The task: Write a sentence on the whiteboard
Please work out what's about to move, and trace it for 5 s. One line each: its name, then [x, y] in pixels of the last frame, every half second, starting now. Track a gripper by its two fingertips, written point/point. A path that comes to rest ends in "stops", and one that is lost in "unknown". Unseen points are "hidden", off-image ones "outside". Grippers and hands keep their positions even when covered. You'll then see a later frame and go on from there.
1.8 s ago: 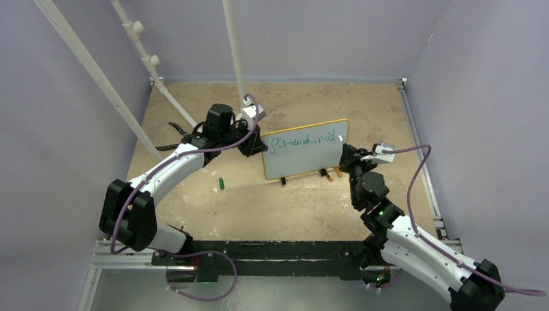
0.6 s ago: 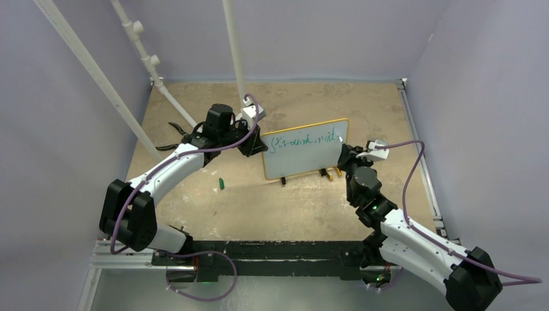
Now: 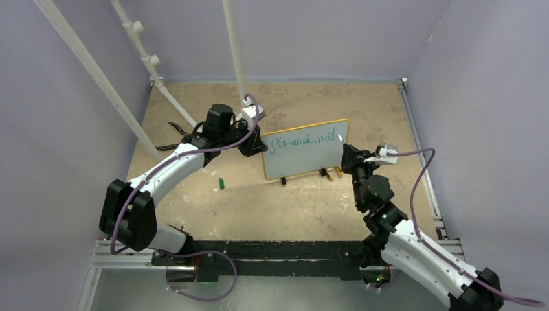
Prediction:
white marker with green ink: [344, 143] [335, 144] [328, 145] [329, 145] [330, 144] [328, 144] [323, 147] [308, 164] [294, 178] [290, 175] [285, 172]
robot's right gripper: [346, 144]/[348, 144] [332, 145]/[334, 145] [330, 145]/[331, 144] [331, 144]/[333, 144] [333, 144]/[335, 144] [334, 145]/[335, 145] [325, 146]/[327, 146] [313, 165]/[315, 165] [297, 177]/[298, 177] [294, 172]/[295, 172] [287, 170]/[289, 170]

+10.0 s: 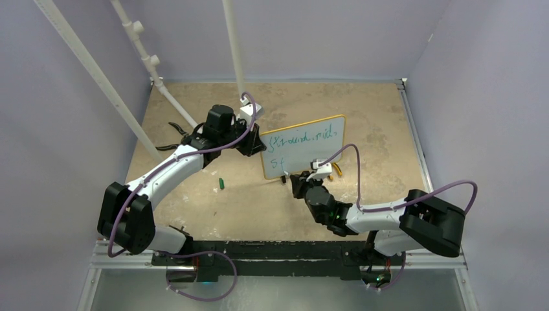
white marker with green ink: [290, 176] [293, 167] [294, 165] [296, 164] [297, 164] [300, 166] [298, 167] [295, 168] [297, 168] stops
robot's right gripper: [292, 174]/[294, 174] [296, 164]/[297, 164] [298, 166]/[299, 166] [296, 170]/[298, 170] [299, 163]/[300, 163] [302, 165]/[303, 165] [299, 165]/[301, 165] [297, 166]/[299, 166] [299, 166]/[300, 166] stops

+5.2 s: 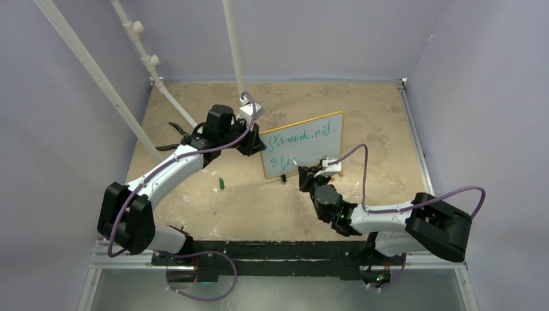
white marker with green ink: [298, 167] [302, 167] [301, 164] [302, 163] [307, 158] stops
robot's left gripper: [263, 145]/[265, 147] [263, 145]/[265, 147] [263, 145]/[265, 147] [257, 142]/[266, 150] [254, 109]/[266, 119] [273, 116]/[283, 127] [280, 115]/[290, 126] [284, 115]/[293, 126] [289, 129]/[293, 134] stops
robot's right gripper: [301, 165]/[302, 165] [304, 166]/[305, 166] [303, 163]/[305, 163] [305, 162]/[307, 162] stops

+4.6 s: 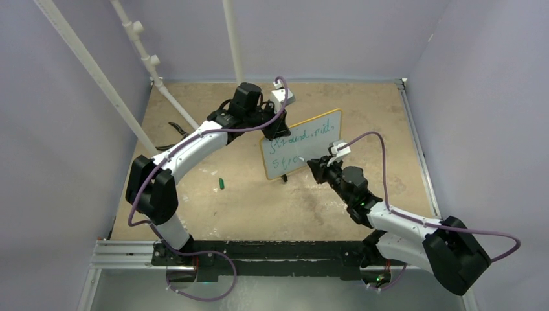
robot's right gripper: [309, 160]/[310, 159] [308, 161]/[309, 160] [313, 154]/[314, 153] [311, 158]/[312, 157] [310, 159]/[311, 158] [310, 158]/[312, 157] [312, 156]/[313, 156] [313, 158]/[314, 158] [317, 153]/[318, 152] stops

